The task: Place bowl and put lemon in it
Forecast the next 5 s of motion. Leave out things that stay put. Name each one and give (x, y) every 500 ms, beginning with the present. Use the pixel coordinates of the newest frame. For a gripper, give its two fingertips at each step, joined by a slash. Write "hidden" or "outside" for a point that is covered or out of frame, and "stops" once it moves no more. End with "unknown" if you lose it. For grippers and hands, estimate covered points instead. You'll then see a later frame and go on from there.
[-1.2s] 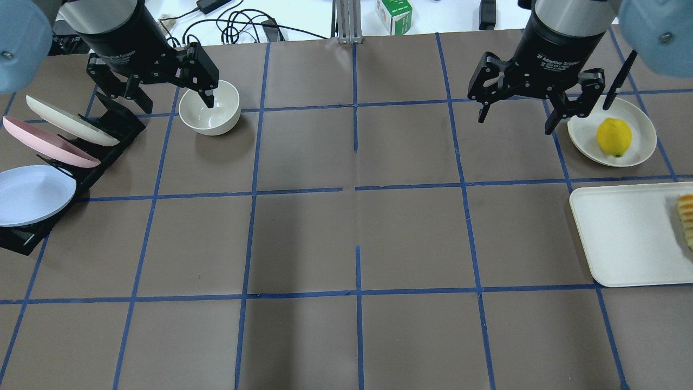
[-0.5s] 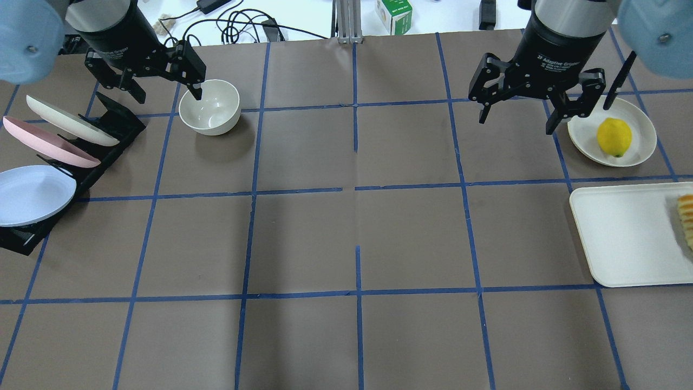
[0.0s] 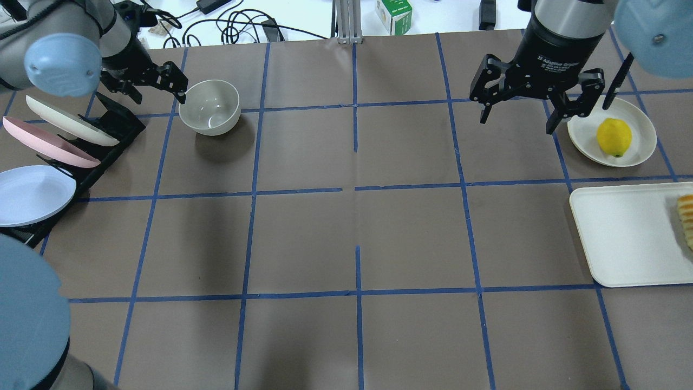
white bowl: (210, 107) (210, 107) (210, 107) (213, 106) (222, 105) (273, 127) (333, 155) (359, 175) (355, 172) stops
yellow lemon: (614, 136) (614, 136) (614, 136) (614, 136) (614, 136) (616, 138) (620, 137) (618, 124) (589, 113) (553, 110) (515, 109)
robot's left gripper: (144, 101)/(183, 101) (162, 105)/(196, 105) (178, 111)/(208, 109) (194, 114)/(201, 114) (200, 110)/(200, 110) (239, 128)/(239, 128) (299, 161)/(299, 161) (328, 180)/(328, 180) (325, 180)/(325, 180) (321, 179)/(326, 178) (296, 164)/(331, 159)
robot's right gripper: (487, 119)/(546, 130) (540, 98)/(594, 108) (579, 91)/(626, 101) (601, 107)/(644, 114) (599, 124)/(639, 131) (597, 135)/(635, 141) (602, 139)/(631, 144) (601, 123)/(632, 129) (564, 110)/(596, 116) (517, 105)/(549, 111) (481, 106)/(513, 112)

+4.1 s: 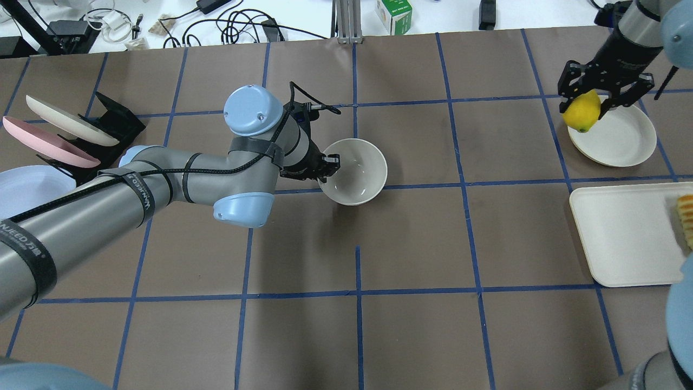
yellow lemon: (583, 110) (544, 110) (506, 109) (468, 108) (427, 124) (386, 140) (354, 154) (351, 165) (351, 172) stops
robot's left gripper: (323, 178)/(323, 178) (317, 179)/(329, 177) (285, 156)/(324, 150) (190, 129)/(237, 126) (151, 122)/(204, 122) (149, 126)/(203, 124) (145, 125)/(200, 123) (142, 122)/(197, 119) (139, 118)/(194, 116) stops
robot's right gripper: (554, 108)/(586, 114) (508, 106)/(540, 112) (472, 106)/(504, 111) (433, 113)/(464, 118) (380, 130)/(409, 136) (351, 143)/(378, 150) (342, 152)/(368, 159) (339, 163)/(365, 168) (333, 157)/(370, 164) (355, 117)/(398, 123) (423, 99)/(472, 103)

